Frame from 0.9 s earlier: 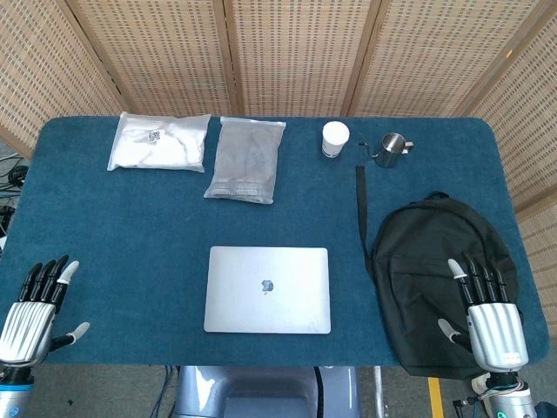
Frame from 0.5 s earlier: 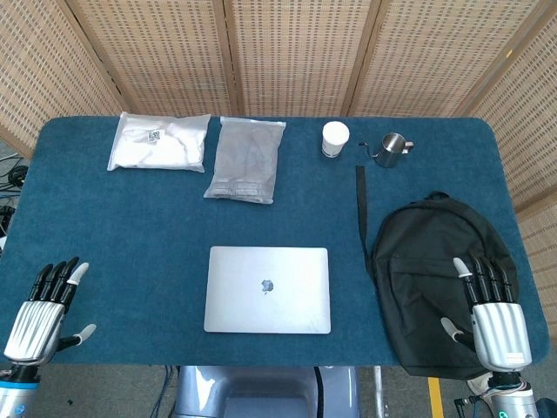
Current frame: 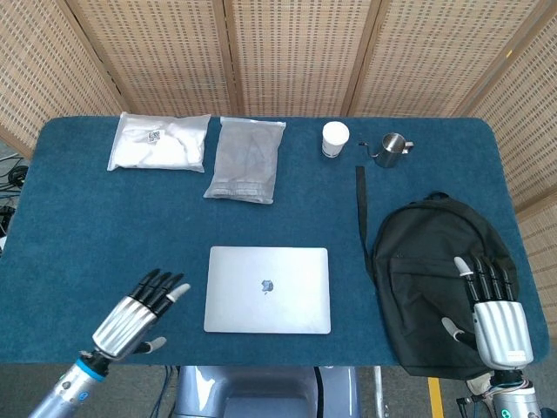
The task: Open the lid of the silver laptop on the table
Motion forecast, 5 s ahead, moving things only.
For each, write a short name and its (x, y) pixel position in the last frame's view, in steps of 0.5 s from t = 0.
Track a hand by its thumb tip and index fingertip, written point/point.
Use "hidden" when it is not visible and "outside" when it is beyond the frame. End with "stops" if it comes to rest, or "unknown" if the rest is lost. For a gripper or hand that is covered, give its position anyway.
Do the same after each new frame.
silver laptop: (267, 290) (267, 290) (267, 290) (267, 290) (267, 290) (269, 286) (272, 277) (272, 266) (271, 263) stops
left robot hand: (164, 340)/(189, 286) (233, 344)/(272, 304) (259, 343)/(301, 305) (267, 337)/(309, 303) (269, 333)/(310, 299) (269, 329)/(309, 297) (268, 320)/(306, 293) (268, 299)/(301, 260) (265, 288)/(297, 249) (264, 281)/(295, 242) (262, 275)/(292, 235)
right robot hand: (443, 319)/(456, 258) (444, 319)/(458, 257) (445, 320)/(459, 257) (445, 320)/(459, 257) (446, 320)/(460, 257) (446, 320)/(460, 257) (446, 320)/(460, 257) (446, 320)/(461, 256) (440, 321)/(453, 258) (397, 324)/(382, 291) (359, 328)/(335, 305)

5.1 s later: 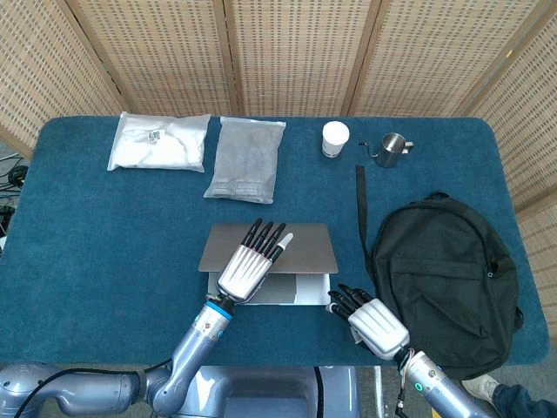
silver laptop: (268, 264) (266, 264) (265, 264) (265, 264) (266, 262) (267, 251) (267, 245) stops
left robot hand: (262, 273)/(292, 234) (260, 270)/(285, 230) (260, 266)/(285, 226) (256, 251)/(277, 210) (244, 223)/(260, 181) (231, 199)/(243, 156) (215, 188)/(222, 144) (210, 182)/(215, 138) (199, 189)/(206, 139) (136, 217)/(131, 148) (80, 275)/(54, 210)
right robot hand: (352, 329)/(327, 307) (332, 322)/(314, 295) (328, 319)/(313, 298) (326, 318)/(311, 300) (326, 318)/(310, 301) (327, 318)/(312, 301) (331, 317)/(317, 299) (332, 317)/(318, 299) (338, 308)/(322, 286) (378, 281)/(363, 246) (426, 286)/(440, 228)

